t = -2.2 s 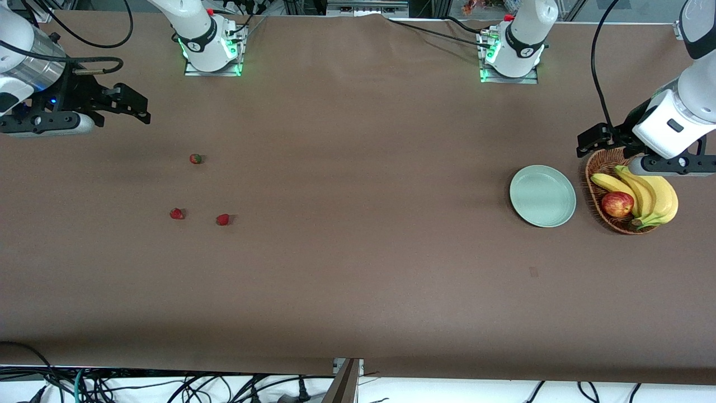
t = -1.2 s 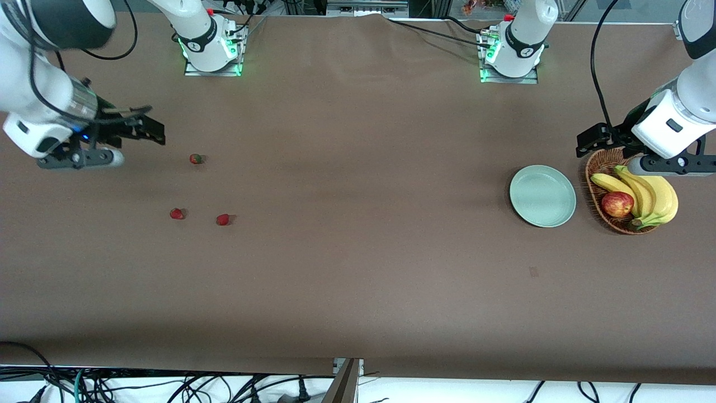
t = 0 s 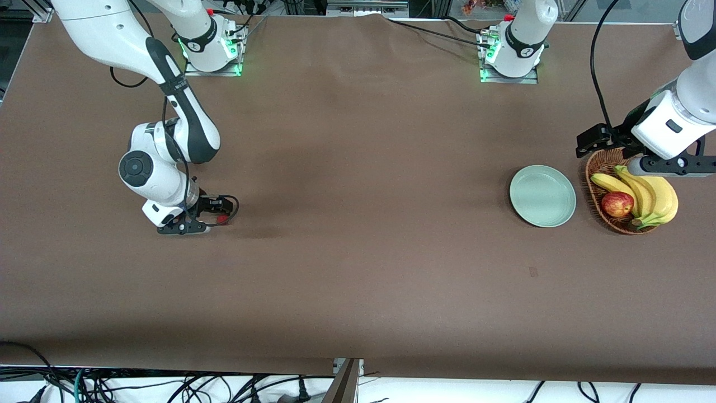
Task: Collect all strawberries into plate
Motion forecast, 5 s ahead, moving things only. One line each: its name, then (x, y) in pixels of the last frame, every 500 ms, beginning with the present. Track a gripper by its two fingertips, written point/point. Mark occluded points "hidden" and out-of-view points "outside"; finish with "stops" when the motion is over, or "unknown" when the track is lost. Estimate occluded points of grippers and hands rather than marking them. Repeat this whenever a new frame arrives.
red strawberry: (223, 219) (223, 219) (223, 219) (244, 218) (314, 200) (382, 185) (415, 196) (426, 215) (433, 223) (433, 223) hidden
robot's left gripper: (578, 154)/(621, 154) (577, 154)/(620, 155) (577, 154)/(620, 155) (578, 154)/(620, 155) (578, 155)/(620, 155) (580, 159)/(622, 159) (572, 173)/(611, 172) (542, 181)/(579, 179) (461, 195)/(494, 188) (423, 223)/(451, 215) (419, 230)/(446, 223)
robot's right gripper: (198, 214)/(226, 213) (208, 217)/(231, 217) (215, 220)/(226, 220) (235, 218)/(246, 219) (307, 199)/(317, 202) (386, 185)/(394, 189) (404, 183)/(415, 190) (342, 188)/(367, 201) (246, 190)/(276, 195) (183, 178)/(211, 179) (174, 163)/(200, 164)

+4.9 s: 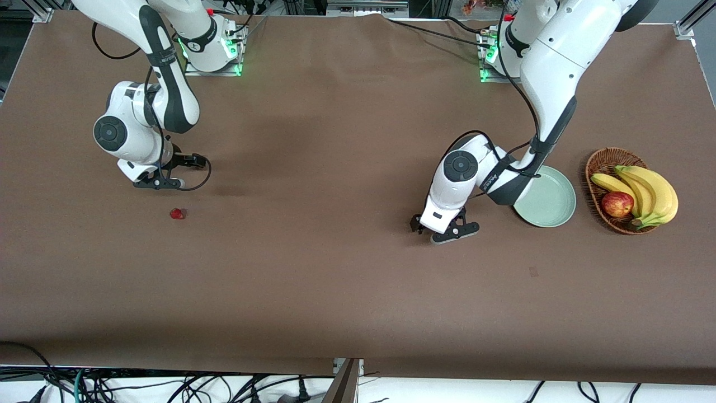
red strawberry with green top: (196, 159) (196, 159) (194, 159) (204, 164) (243, 177) (335, 183) (395, 189) (411, 203) (409, 203) hidden hidden
robot's left gripper: (419, 231)/(446, 223) (419, 226)/(445, 220) (425, 224)/(436, 221) (448, 218)/(459, 215) (541, 202)/(553, 202) (559, 202)/(570, 203) (552, 197)/(567, 199) (556, 198)/(587, 200) (490, 201)/(521, 198) (419, 211)/(447, 203) (402, 210)/(428, 199)
robot's right gripper: (173, 165)/(200, 166) (179, 156)/(201, 158) (184, 155)/(198, 156) (190, 159)/(200, 160) (236, 175)/(247, 177) (331, 181)/(341, 183) (387, 175)/(402, 181) (343, 182)/(368, 192) (243, 198)/(273, 200) (169, 214)/(198, 208) (154, 216)/(182, 209)

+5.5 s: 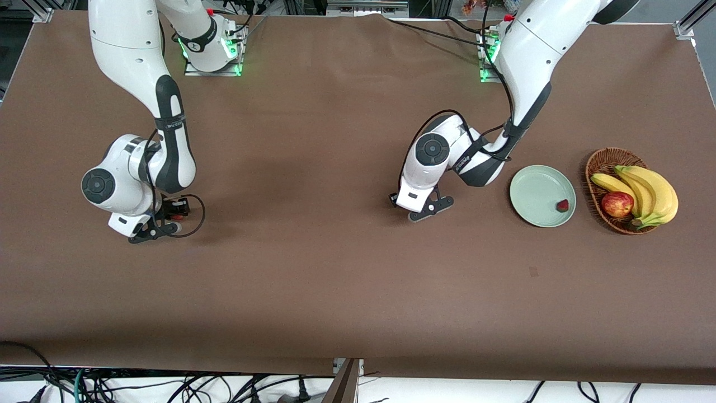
red strawberry: (177, 214) (191, 211) (245, 203) (315, 193) (378, 184) (379, 184) (379, 185) (379, 186) (379, 186) hidden hidden
robot's left gripper: (399, 204)/(415, 197) (402, 204)/(411, 200) (436, 208)/(445, 205) (521, 196)/(531, 195) (544, 191)/(554, 192) (537, 193)/(555, 195) (513, 195)/(543, 196) (428, 180)/(459, 177) (379, 174)/(410, 169) (366, 188)/(394, 183) (363, 188)/(390, 182)
robot's right gripper: (167, 217)/(184, 212) (181, 214)/(190, 211) (233, 206)/(243, 205) (322, 187)/(332, 189) (373, 182)/(382, 186) (349, 181)/(374, 193) (274, 165)/(307, 173) (185, 151)/(223, 154) (126, 127)/(168, 125) (103, 123)/(146, 119) (92, 125)/(137, 122)

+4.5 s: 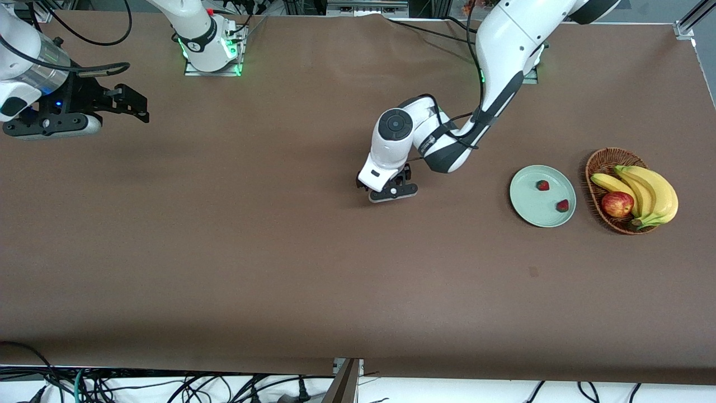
robot's left gripper: (367, 188)/(395, 183) (363, 188)/(390, 182) (366, 188)/(390, 183) (374, 190)/(383, 188) (409, 197)/(419, 193) (475, 204)/(486, 202) (534, 200)/(544, 200) (521, 195)/(531, 195) (528, 196)/(558, 198) (559, 174)/(596, 176) (570, 160)/(612, 164)
robot's right gripper: (103, 123)/(146, 120) (92, 125)/(137, 122) (93, 128)/(138, 125) (93, 130)/(138, 126) (94, 130)/(138, 126) (94, 130)/(138, 126) (95, 131)/(140, 128) (91, 133)/(137, 129) (88, 133)/(134, 129) (89, 135)/(135, 131) (90, 138)/(136, 134)

